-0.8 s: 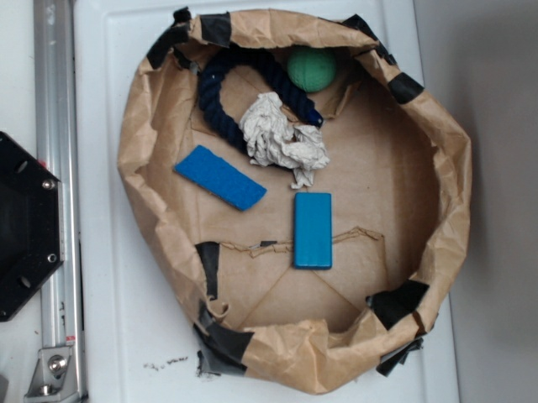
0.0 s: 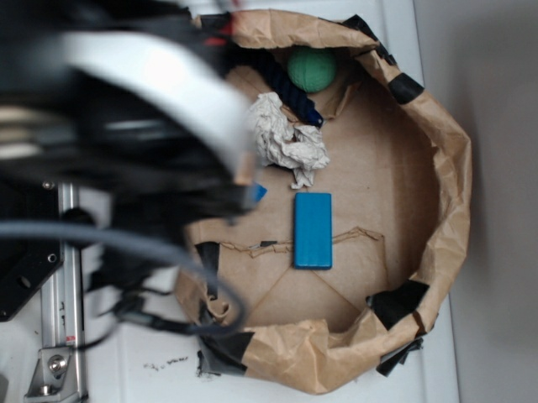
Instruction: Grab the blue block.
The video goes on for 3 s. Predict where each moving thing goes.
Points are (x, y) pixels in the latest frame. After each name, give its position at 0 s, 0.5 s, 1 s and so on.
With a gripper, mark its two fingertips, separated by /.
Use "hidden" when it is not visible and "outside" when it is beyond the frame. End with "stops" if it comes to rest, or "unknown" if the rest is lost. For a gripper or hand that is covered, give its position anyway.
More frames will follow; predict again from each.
black robot gripper: (109, 193)/(210, 193) (167, 206)/(261, 206) (225, 220)/(312, 220) (264, 227)/(333, 227) (292, 231)/(335, 231) (264, 205)/(315, 205) (248, 189)/(303, 189)

